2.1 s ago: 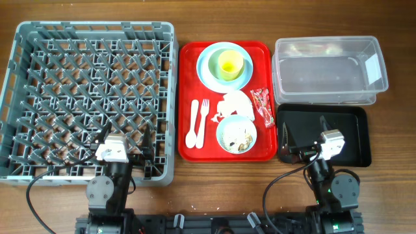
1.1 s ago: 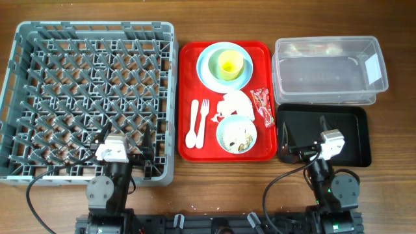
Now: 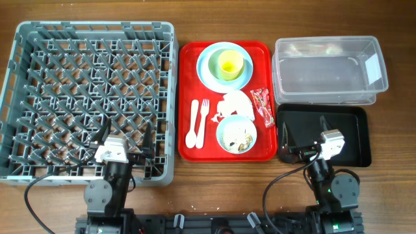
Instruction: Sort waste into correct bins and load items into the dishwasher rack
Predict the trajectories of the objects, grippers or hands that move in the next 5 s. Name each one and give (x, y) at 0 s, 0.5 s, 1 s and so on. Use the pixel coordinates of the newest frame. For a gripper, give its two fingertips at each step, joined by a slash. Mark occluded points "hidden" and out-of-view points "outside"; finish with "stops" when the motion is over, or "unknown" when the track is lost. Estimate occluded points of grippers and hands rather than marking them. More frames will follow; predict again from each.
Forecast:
white plastic fork: (203, 124) (203, 124) (203, 124) (203, 124) (203, 124) (203, 123) (201, 121) (185, 118) (169, 114) (157, 112) (157, 112)
robot's left gripper: (112, 119)/(148, 123) (122, 110)/(158, 122) (149, 106)/(168, 105) (195, 126)/(203, 127) (203, 118)/(210, 119) (202, 120)/(206, 120) (205, 118)/(205, 118) (167, 94)/(167, 94) (158, 106)/(158, 106) (151, 98)/(160, 97) (190, 117)/(196, 117)

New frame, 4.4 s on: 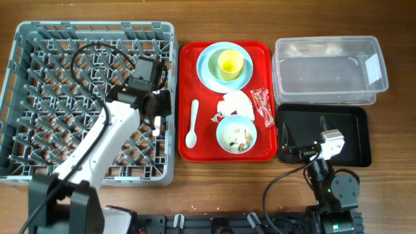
white plastic spoon: (192, 124) (192, 124) (192, 124) (193, 122) (198, 116) hidden (139, 119) stops
robot's left gripper: (152, 104)/(164, 104) (183, 110)/(187, 110) (190, 124)/(197, 124) (193, 126)/(197, 126) (196, 105)/(196, 105) (135, 105)/(136, 104) (133, 108)/(133, 108) (140, 113)/(141, 113) (132, 107)/(141, 107) (158, 106)/(189, 105) (161, 107)/(192, 106)

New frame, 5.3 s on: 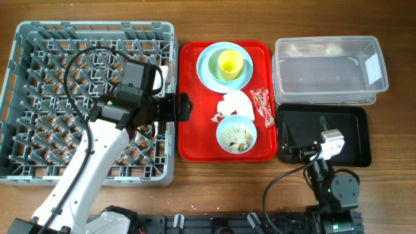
light blue bowl: (236, 134) (236, 134) (236, 134) (236, 134) (236, 134) (238, 134) (248, 136) (253, 136) (254, 136) (260, 130) (318, 121)
rice and food scraps: (237, 137) (237, 137) (237, 137) (237, 137) (237, 137) hidden hidden hidden (254, 138) hidden (320, 127)
robot's right gripper: (285, 123)/(319, 117) (284, 126)/(316, 119) (294, 101)/(331, 101) (266, 124)/(275, 124) (241, 139)/(250, 138) (217, 145)/(226, 142) (231, 143)/(232, 143) (233, 142)/(235, 141) (233, 147)/(241, 145) (242, 138)/(242, 138) (304, 115)/(305, 115)

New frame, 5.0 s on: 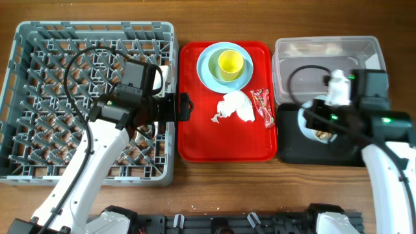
light blue bowl: (318, 121) (326, 121) (334, 121) (338, 118) (335, 121) (332, 123) (300, 127) (268, 132) (236, 136) (233, 137) (231, 139)
rice and food scraps: (320, 127) (326, 135) (333, 144) (335, 147) (334, 146) (333, 144) stops
robot's right gripper: (304, 115)/(305, 115) (319, 122)/(319, 122) (343, 118)/(343, 118) (350, 111)/(350, 111) (348, 112)/(348, 113) (343, 117)/(343, 117) (295, 109)/(295, 109) (230, 134)/(230, 134) (219, 139)/(220, 139) (218, 121)/(233, 119) (227, 98)/(246, 97)

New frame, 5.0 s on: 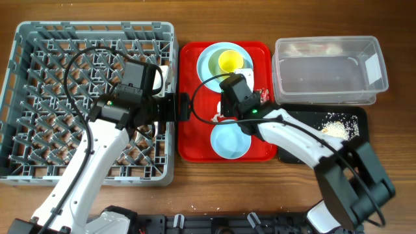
crumpled white napkin: (235, 107) (287, 86) (318, 76) (317, 79) (317, 79) (317, 79) (317, 79) (317, 79) (317, 79) hidden (317, 79)
red snack wrapper: (263, 107) (263, 107) (263, 107) (263, 107) (263, 107) hidden hidden (251, 114) (251, 114) (281, 83) (303, 70)
robot's right gripper: (227, 98)/(246, 97) (253, 79)/(253, 79) (310, 65)/(339, 76) (269, 96)/(281, 91) (249, 110)/(261, 108) (242, 121)/(254, 120) (259, 105)/(265, 104) (244, 115)/(249, 114) (252, 113)/(260, 113) (258, 89)/(258, 89) (311, 61)/(337, 74)

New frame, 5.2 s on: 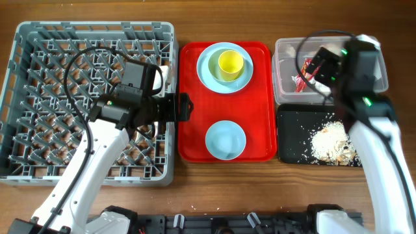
light blue bowl: (226, 140) (226, 140) (226, 140) (226, 140) (226, 140) (226, 140) (225, 138) (224, 126) (165, 129) (153, 130) (150, 129)
robot's left gripper: (162, 107)/(192, 106) (162, 107)/(192, 106) (162, 107)/(192, 106) (162, 107)/(192, 106) (191, 116)/(214, 116) (216, 135)/(231, 137) (237, 139)/(250, 143) (240, 144)/(240, 144) (171, 130)/(171, 130) (156, 120)/(156, 120) (147, 113)/(147, 113)
robot's right gripper: (320, 57)/(351, 74) (358, 144)/(395, 162) (353, 153)/(387, 172) stops

